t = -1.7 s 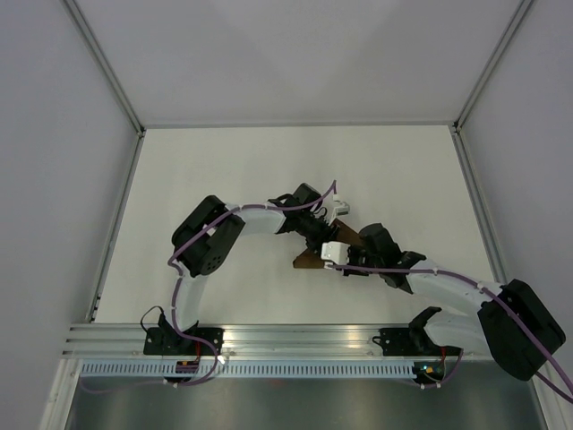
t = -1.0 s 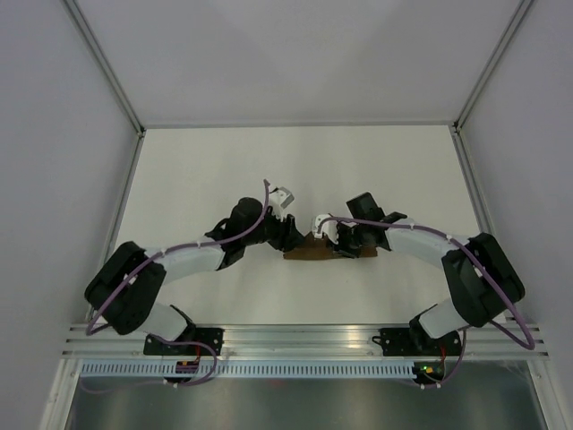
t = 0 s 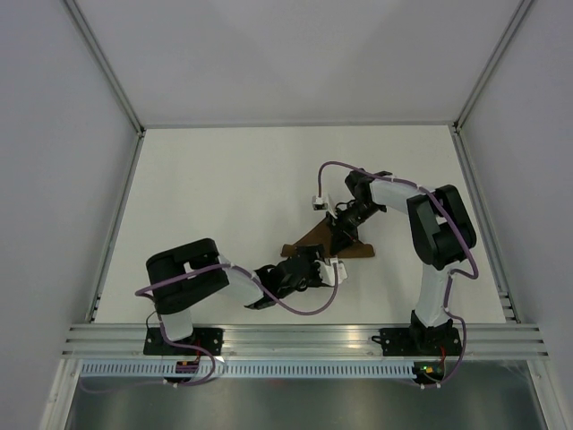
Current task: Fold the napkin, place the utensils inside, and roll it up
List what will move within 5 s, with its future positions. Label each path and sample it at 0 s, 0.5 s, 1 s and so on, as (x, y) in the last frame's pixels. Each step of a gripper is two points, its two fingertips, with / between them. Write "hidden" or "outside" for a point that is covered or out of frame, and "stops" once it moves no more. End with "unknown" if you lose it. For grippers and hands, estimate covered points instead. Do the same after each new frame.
robot's left gripper: (320, 245)/(327, 265) (328, 256)/(328, 256) (331, 257)/(331, 257) (332, 258)/(332, 258) (335, 256)/(335, 256) (334, 256)/(334, 256) (333, 258)/(334, 259) (323, 253)/(328, 258) (296, 231)/(305, 237) (304, 242)/(316, 256) (321, 243)/(328, 262)
robot's right gripper: (332, 253)/(332, 251) (332, 256)/(332, 254) (338, 259)/(339, 249) (360, 236)/(365, 223) (366, 259)/(375, 237) (348, 268)/(352, 245) (342, 260)/(344, 248) (341, 257)/(341, 255) (338, 252)/(338, 250) stops

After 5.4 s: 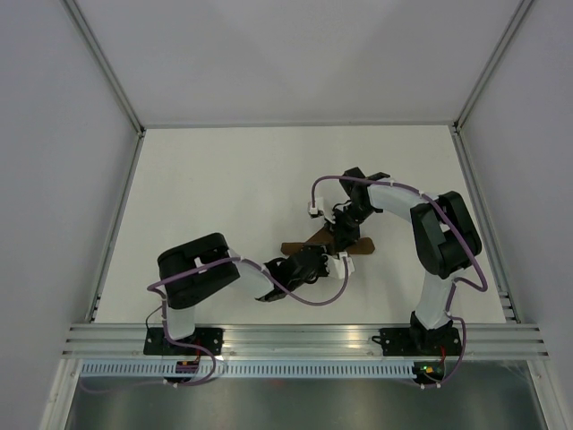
brown napkin: (328, 244) (329, 243) (333, 243) (336, 244) (335, 251) (332, 258) stops
robot's left gripper: (324, 244)/(328, 256) (327, 249)/(327, 249) (331, 249)/(331, 249) (332, 248)/(332, 248) (333, 253)/(333, 253) (331, 260)/(331, 260) (330, 261)/(330, 261) (327, 261)/(329, 263) (312, 250)/(317, 255) (286, 232)/(294, 238) (300, 247)/(309, 259)
robot's right gripper: (337, 251)/(337, 250) (337, 255)/(337, 245) (345, 240)/(351, 222) (359, 242)/(368, 222) (344, 271)/(347, 251) (340, 262)/(341, 249) (340, 267)/(341, 255) (338, 264)/(339, 258) (337, 264)/(336, 257) stops

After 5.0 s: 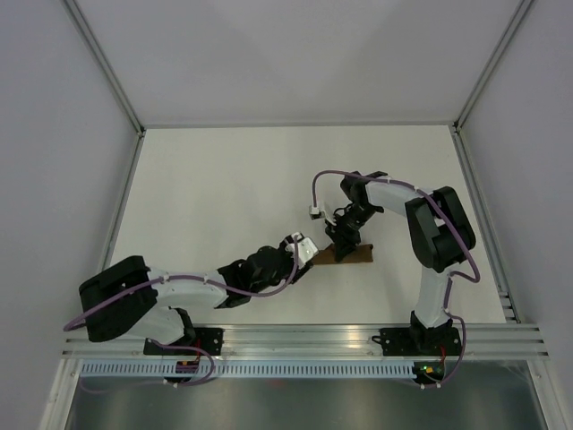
brown napkin: (329, 257) (328, 259) (329, 259) (333, 260) (335, 256) (340, 249) (345, 242) (349, 234) (352, 225) (356, 225) (360, 226)
robot's left gripper: (302, 248)/(311, 261) (327, 254)/(332, 269) (332, 258)/(334, 268) (335, 258)/(336, 262) (336, 254)/(337, 258) (341, 248)/(343, 251) (347, 242)/(349, 245) (355, 237)/(358, 239) (355, 228)/(358, 229) (354, 221)/(356, 222) (360, 227)/(362, 227)
robot's right gripper: (336, 260)/(336, 256) (335, 262)/(335, 259) (336, 262)/(336, 259) (339, 263)/(339, 256) (342, 225)/(349, 213) (373, 233)/(377, 228) (377, 254)/(381, 250) (371, 241)/(376, 238) (367, 225)/(371, 223) (359, 213)/(363, 210) (349, 202)/(353, 200)

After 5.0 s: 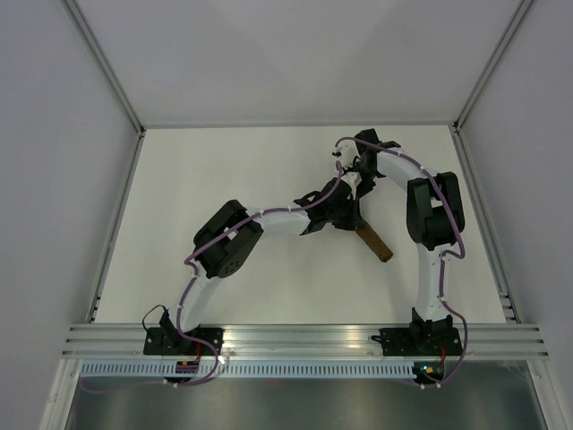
brown napkin: (361, 226) (359, 228) (360, 228) (360, 228) (360, 227) (360, 223) (357, 217) (354, 214) stops
robot's left gripper: (360, 227)/(362, 228) (354, 232)/(356, 232) (349, 235)/(353, 236) (342, 239)/(347, 239) (345, 230)/(351, 231) (347, 224)/(353, 224) (345, 221)/(352, 221) (341, 212)/(348, 212) (341, 213)/(348, 213) (341, 193)/(349, 193) (285, 200)/(296, 202)
robot's right gripper: (349, 202)/(353, 200) (350, 207)/(354, 204) (352, 209)/(357, 207) (356, 208)/(361, 206) (357, 210)/(362, 208) (359, 210)/(363, 208) (359, 212)/(364, 210) (362, 213)/(367, 212) (368, 211)/(373, 210) (372, 205)/(378, 204) (407, 179)/(416, 176)

